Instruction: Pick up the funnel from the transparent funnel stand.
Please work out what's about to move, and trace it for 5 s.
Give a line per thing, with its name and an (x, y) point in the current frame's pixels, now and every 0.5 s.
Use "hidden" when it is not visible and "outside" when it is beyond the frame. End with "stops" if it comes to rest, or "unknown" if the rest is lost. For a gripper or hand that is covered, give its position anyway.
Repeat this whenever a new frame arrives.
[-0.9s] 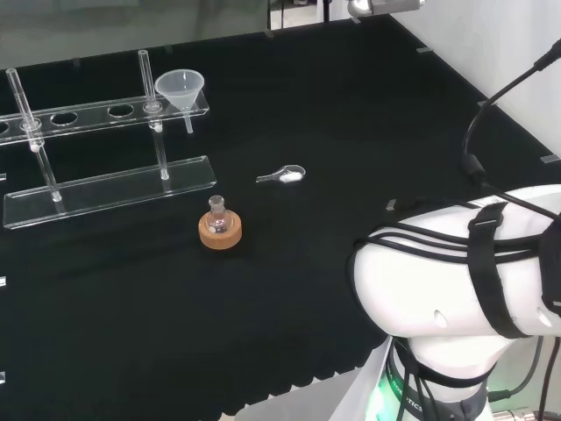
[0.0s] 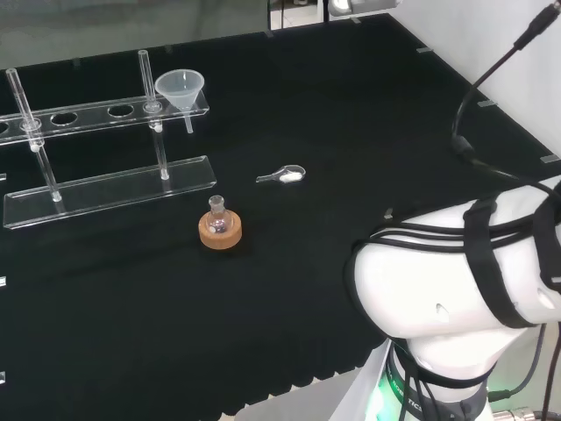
robot's hand: outside outside outside outside outside (131, 19) (118, 41) (121, 48) (133, 59) (143, 74) (154, 78)

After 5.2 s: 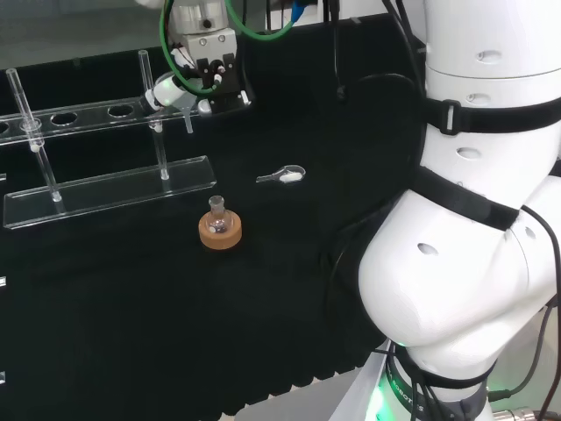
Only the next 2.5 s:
robot's hand: (151, 79) (147, 80) (148, 82) (153, 86) (159, 88) (167, 88)

